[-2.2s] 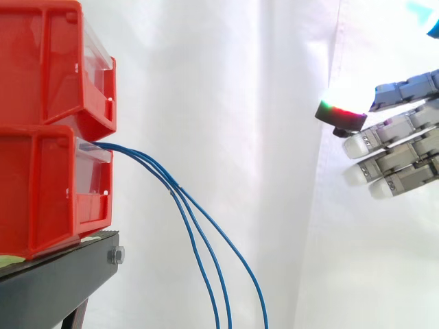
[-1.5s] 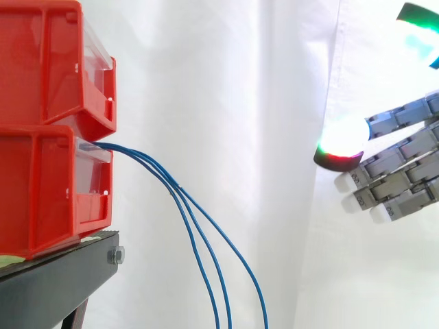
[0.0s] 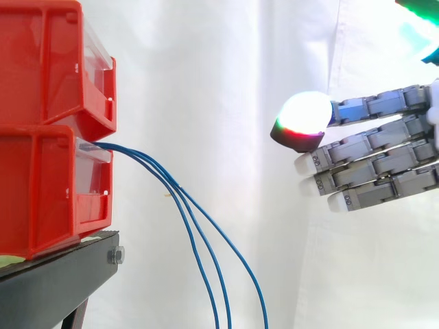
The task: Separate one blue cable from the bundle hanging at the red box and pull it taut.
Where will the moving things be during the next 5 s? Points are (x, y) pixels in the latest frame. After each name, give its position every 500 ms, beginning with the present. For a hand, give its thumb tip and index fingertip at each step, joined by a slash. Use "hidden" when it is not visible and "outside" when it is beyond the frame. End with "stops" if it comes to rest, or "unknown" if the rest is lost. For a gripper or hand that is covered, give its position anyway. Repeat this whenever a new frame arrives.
long blue cable: (201, 209) (201, 209) (201, 209) (201, 209) (201, 209) (202, 209) (206, 208) (210, 207) (217, 202) (233, 188) (252, 168)
blue cable with bent end: (178, 204) (178, 204) (178, 204) (178, 204) (178, 204) (181, 204) (190, 204) (202, 200) (211, 195) (226, 182) (241, 162)
long blue cable: (187, 204) (187, 204) (187, 204) (187, 204) (187, 204) (188, 204) (194, 205) (204, 202) (214, 199) (229, 187) (249, 169)
five-fingered robot hand with glowing fingertips: (403, 38)/(298, 114) (346, 67)/(251, 144) (314, 110)/(217, 187) (270, 166)/(171, 241) (241, 177)/(152, 245) (240, 178)/(157, 239) (238, 180)/(171, 230) (239, 177)/(185, 224) (239, 171)/(197, 215) (235, 166)/(206, 193) (241, 137)/(220, 172)

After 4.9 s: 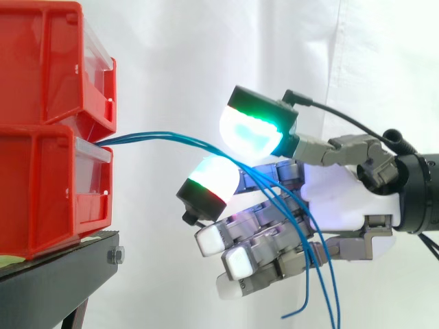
long blue cable: (250, 171) (260, 158) (259, 155) (258, 153) (259, 152) (260, 151) (261, 150) (263, 149) (261, 147) stops
blue cable with bent end: (241, 166) (241, 147) (240, 145) (239, 143) (239, 141) (240, 138) (240, 137) (239, 136) (237, 134) (195, 193) (200, 191)
long blue cable: (247, 171) (257, 158) (253, 158) (250, 159) (252, 157) (253, 155) (219, 175) (186, 196) (172, 204) stops
five-fingered robot hand with glowing fingertips: (240, 138)/(217, 174) (246, 136)/(230, 161) (247, 126)/(232, 160) (248, 118)/(233, 158) (247, 119)/(234, 156) (246, 121)/(235, 155) (245, 122)/(236, 154) (245, 124)/(236, 154) (246, 123)/(236, 154) (257, 130)/(236, 153) (241, 119)/(237, 151)

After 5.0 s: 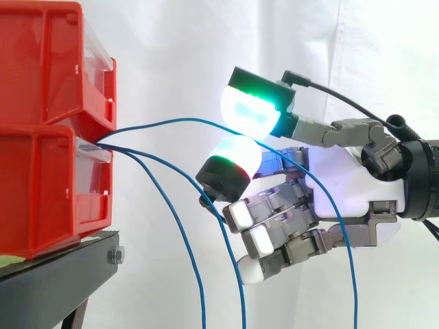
long blue cable: (263, 145) (263, 145) (264, 144) (265, 139) (261, 136) (256, 139) (251, 143) (247, 147) (241, 155) (232, 177) (227, 192)
five-fingered robot hand with glowing fingertips: (241, 119)/(237, 151) (243, 120)/(238, 151) (245, 120)/(239, 150) (245, 117)/(244, 146) (244, 115)/(244, 143) (244, 120)/(239, 146) (245, 124)/(233, 150) (245, 130)/(228, 154) (248, 142)/(226, 158) (242, 166)/(220, 182) (236, 183)/(213, 201)

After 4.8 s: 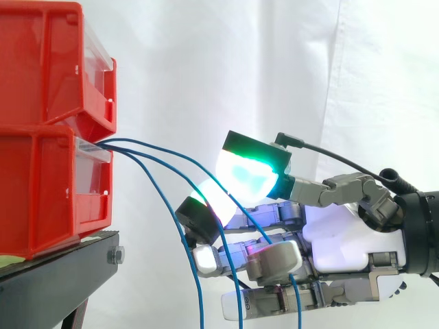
long blue cable: (223, 188) (232, 198) (245, 201) (271, 176) (282, 149) (276, 137) (274, 128) (273, 132) (274, 132) (278, 132) (279, 134)
five-fingered robot hand with glowing fingertips: (236, 182)/(215, 197) (236, 184)/(212, 207) (239, 180)/(214, 211) (256, 152)/(235, 183) (261, 127)/(244, 152) (262, 116)/(249, 145) (258, 107)/(247, 136) (258, 113)/(251, 141) (260, 111)/(256, 141) (264, 103)/(257, 141) (261, 106)/(258, 141)

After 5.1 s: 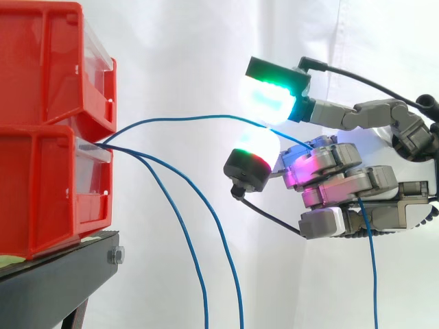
long blue cable: (279, 134) (280, 134) (276, 130) (271, 125) (269, 124) (270, 126) (271, 128) stops
five-fingered robot hand with glowing fingertips: (260, 107)/(259, 141) (259, 116)/(264, 142) (258, 113)/(264, 140) (255, 106)/(258, 136) (254, 105)/(257, 135) (254, 108)/(257, 137) (253, 110)/(257, 138) stops

